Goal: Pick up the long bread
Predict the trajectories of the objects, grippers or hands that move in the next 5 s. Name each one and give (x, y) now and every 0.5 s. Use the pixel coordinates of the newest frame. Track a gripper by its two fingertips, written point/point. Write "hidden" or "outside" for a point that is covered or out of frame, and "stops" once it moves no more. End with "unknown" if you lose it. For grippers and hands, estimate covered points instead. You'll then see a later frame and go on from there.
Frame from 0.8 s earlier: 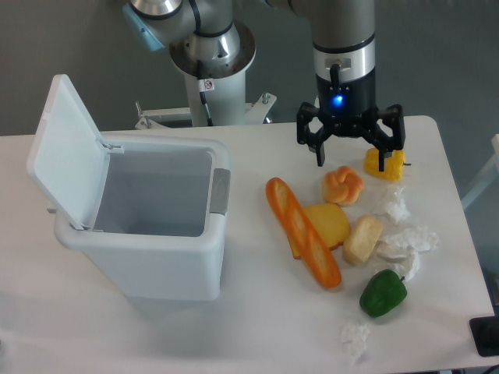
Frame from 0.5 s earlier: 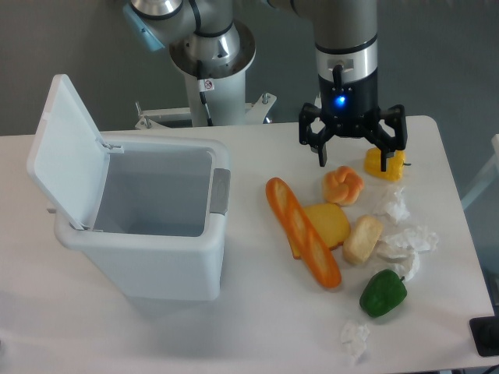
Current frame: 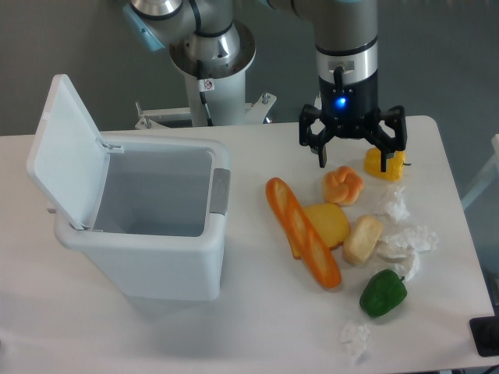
gripper: (382, 168)/(326, 164) (369, 175)/(316, 171) (358, 176)/(306, 172) (343, 174)/(294, 172) (335, 195)/(288, 194) (330, 215)/(284, 214) (329, 222)/(285, 223) (336, 211)/(292, 216) (348, 211)/(306, 217) (347, 227)/(307, 235) (345, 237)/(307, 247)

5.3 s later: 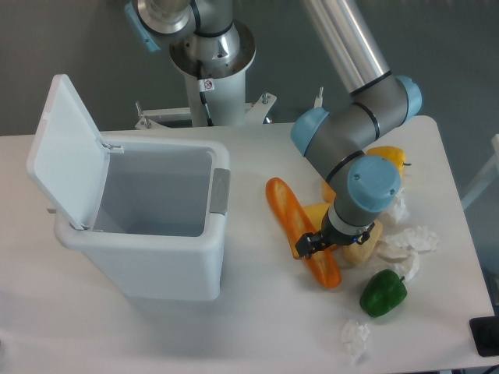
long orange baguette: (303, 232) (303, 232) (303, 232) (303, 232) (302, 232) (302, 232) (308, 231) (322, 222) (331, 213) (335, 207) (321, 206)
gripper: (346, 241)/(309, 254) (343, 245)/(307, 259) (334, 246)/(299, 261) (335, 247)/(300, 262) (328, 251)/(303, 262) (319, 256)/(317, 256) (321, 254)/(320, 254) (329, 244)/(328, 244) (342, 220)/(340, 221) (338, 213)/(336, 212) (312, 220)/(310, 220)

